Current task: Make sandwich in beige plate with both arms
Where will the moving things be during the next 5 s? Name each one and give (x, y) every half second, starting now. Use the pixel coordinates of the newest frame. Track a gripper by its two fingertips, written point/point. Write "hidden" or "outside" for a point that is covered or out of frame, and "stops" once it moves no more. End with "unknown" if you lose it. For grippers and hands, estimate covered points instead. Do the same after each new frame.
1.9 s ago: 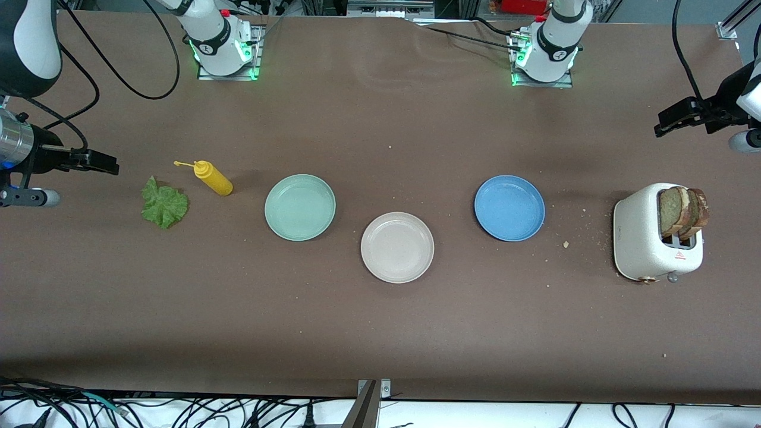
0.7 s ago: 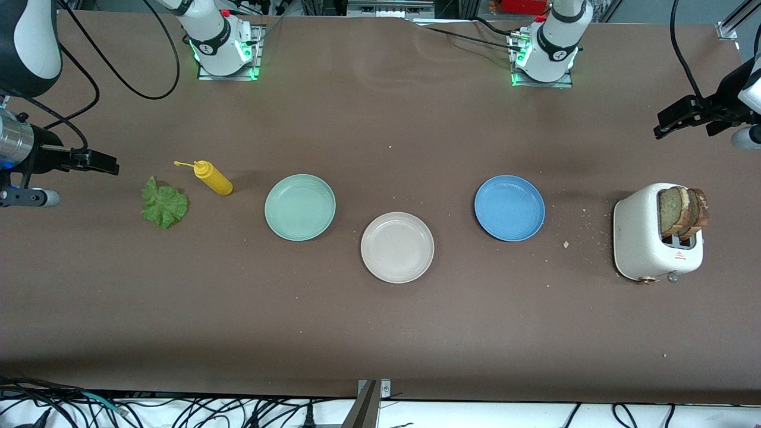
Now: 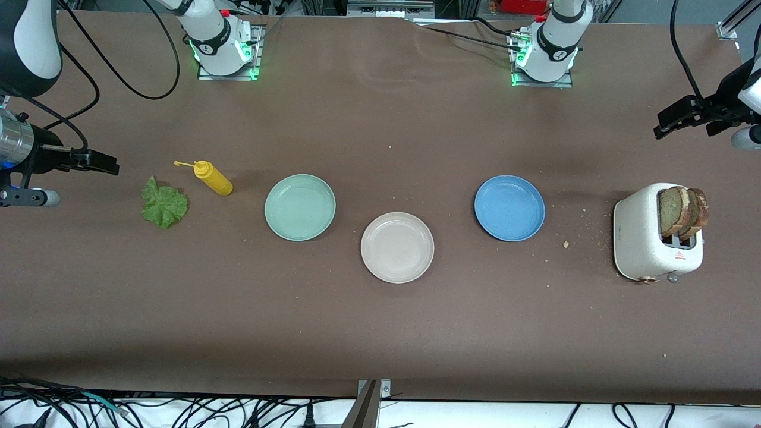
robot's left gripper: (658, 133)/(706, 131) (653, 133)/(702, 131) (653, 134)/(701, 132) (652, 134)/(700, 132) (647, 135)/(695, 133) (644, 134)/(693, 133) (644, 134)/(692, 133) (644, 134)/(692, 134) (643, 136)/(691, 135) (650, 137)/(696, 136) (647, 153)/(692, 153)

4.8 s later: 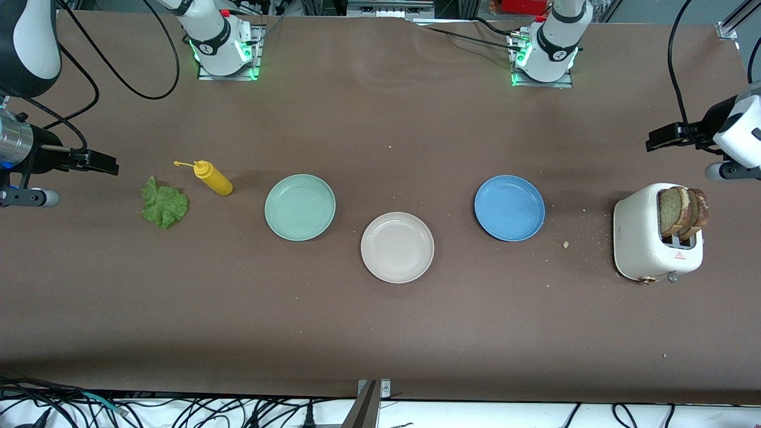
robot's left gripper: (649, 146)/(694, 144) (651, 172)/(693, 173) (648, 186)/(687, 189) (646, 190)/(683, 195) (654, 190)/(692, 194) (657, 196)/(695, 200) (656, 199)/(691, 203) (653, 202)/(688, 207) (654, 204)/(688, 209) (658, 206)/(690, 210) (662, 210)/(677, 212)

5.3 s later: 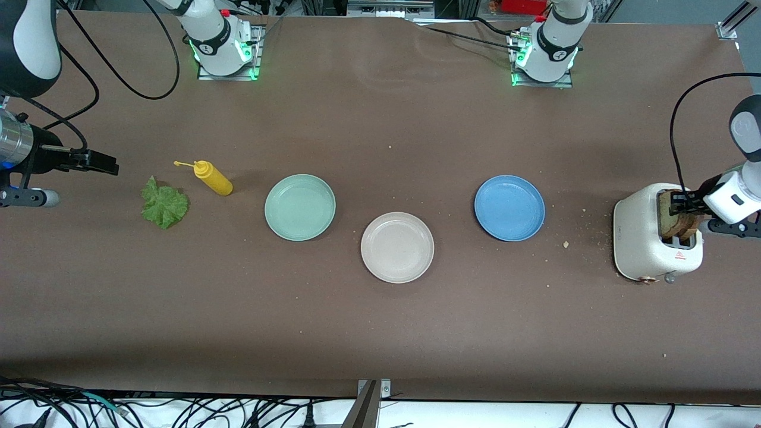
light brown bread slice: (673, 214) (688, 205) (605, 196) (497, 190) (457, 208) (417, 226) (395, 238) (402, 248) stops
robot's left gripper: (671, 211)/(676, 212) (703, 199)/(706, 199) (615, 190)/(618, 191) (505, 189)/(507, 190) (439, 216)/(440, 217) (408, 229)/(410, 230) (402, 234)/(405, 235) (407, 253)/(424, 253) (437, 270)/(458, 268) (484, 270)/(508, 269) (554, 247)/(583, 250)

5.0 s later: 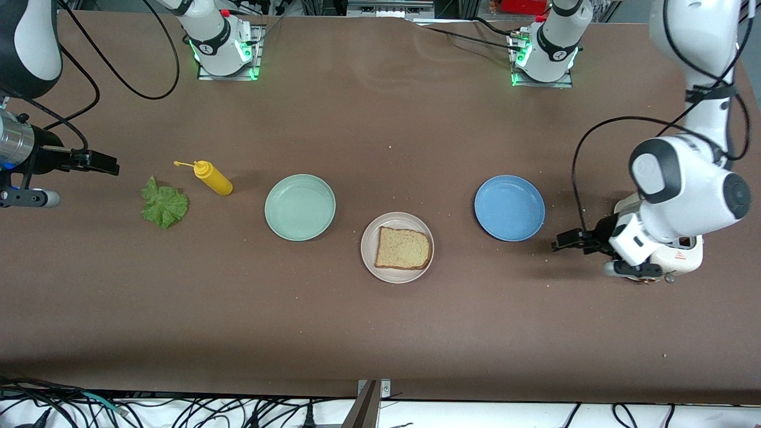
yellow mustard bottle: (213, 178) (213, 178) (213, 178) (213, 178) (213, 178) (213, 178) (213, 178) (213, 178) (213, 178) (214, 187) (221, 210)
robot's left gripper: (554, 247)/(583, 250) (616, 228)/(652, 233) (635, 205)/(678, 207) (623, 177)/(667, 180) (629, 149)/(673, 152) (623, 147)/(665, 149) (627, 148)/(669, 150) (639, 151)/(681, 150) (641, 152)/(684, 150) (643, 152)/(686, 150) (647, 151)/(691, 149)
robot's right gripper: (71, 167)/(115, 170) (71, 167)/(115, 170) (79, 169)/(122, 172) (102, 174)/(136, 163) (124, 181)/(138, 153) (155, 186)/(161, 155) (180, 188)/(185, 158) (201, 198)/(206, 168) (215, 195)/(219, 165) (229, 190)/(231, 176) (230, 218)/(233, 209)

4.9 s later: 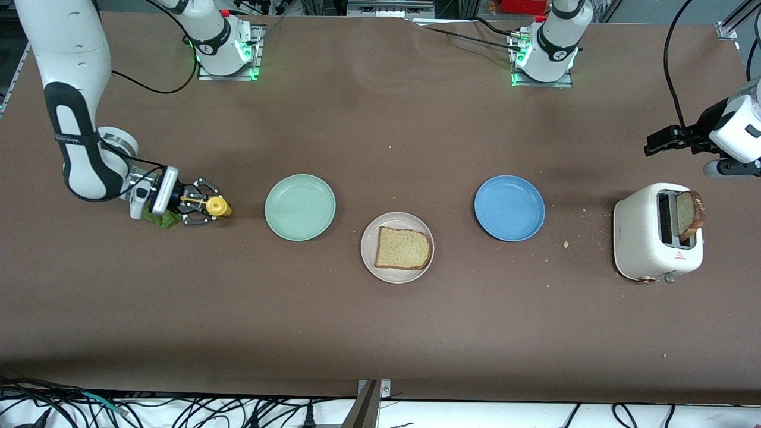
yellow mustard bottle: (218, 207) (241, 230) (263, 240) (288, 236) (312, 231) (337, 226) (342, 226) (332, 233) (297, 251) (244, 253) (212, 236)
robot's left gripper: (647, 151)/(690, 149) (648, 151)/(691, 149) (648, 151)/(691, 149) (647, 150)/(690, 148) (646, 147)/(689, 145) (653, 147)/(696, 144) (685, 171)/(729, 171) (688, 197)/(730, 200) (680, 207)/(711, 212) (695, 210)/(700, 211) (712, 204)/(715, 205)
robot's right gripper: (228, 214)/(231, 204) (242, 235)/(244, 228) (251, 241)/(253, 234) (269, 234)/(273, 227) (295, 229)/(299, 223) (319, 227)/(322, 221) (329, 223)/(332, 218) (317, 232)/(321, 226) (269, 245)/(273, 238) (232, 250)/(236, 242) (199, 231)/(202, 224)

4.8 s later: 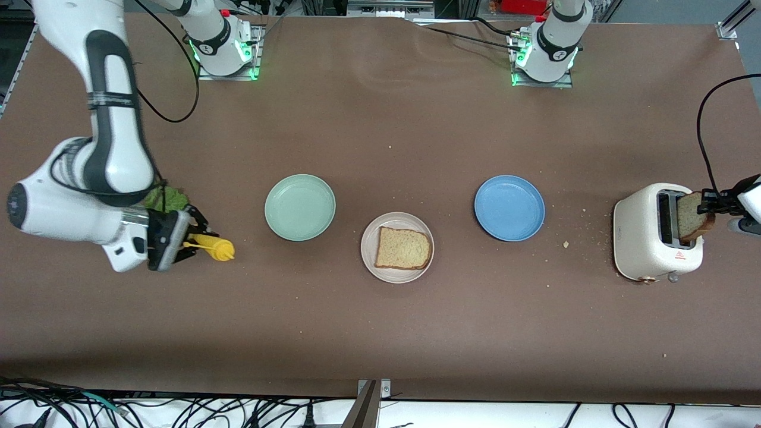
dark-crusted bread slice: (694, 215) (701, 205) (698, 197) (644, 201) (589, 204) (568, 204) stops
yellow mustard bottle: (214, 247) (210, 223) (206, 201) (209, 188) (211, 185) stops
robot's left gripper: (700, 210)/(704, 211) (723, 196)/(727, 197) (722, 184)/(725, 185) (668, 189)/(671, 191) (589, 197)/(592, 197) (576, 198)/(579, 199) stops
robot's right gripper: (212, 242)/(215, 235) (200, 218)/(202, 210) (219, 206)/(220, 199) (224, 195)/(225, 188) (225, 191)/(226, 184) (227, 193)/(228, 183) (216, 203)/(222, 175) (195, 195)/(200, 165) (164, 199)/(167, 169) (136, 206)/(138, 174) (106, 208)/(117, 176)

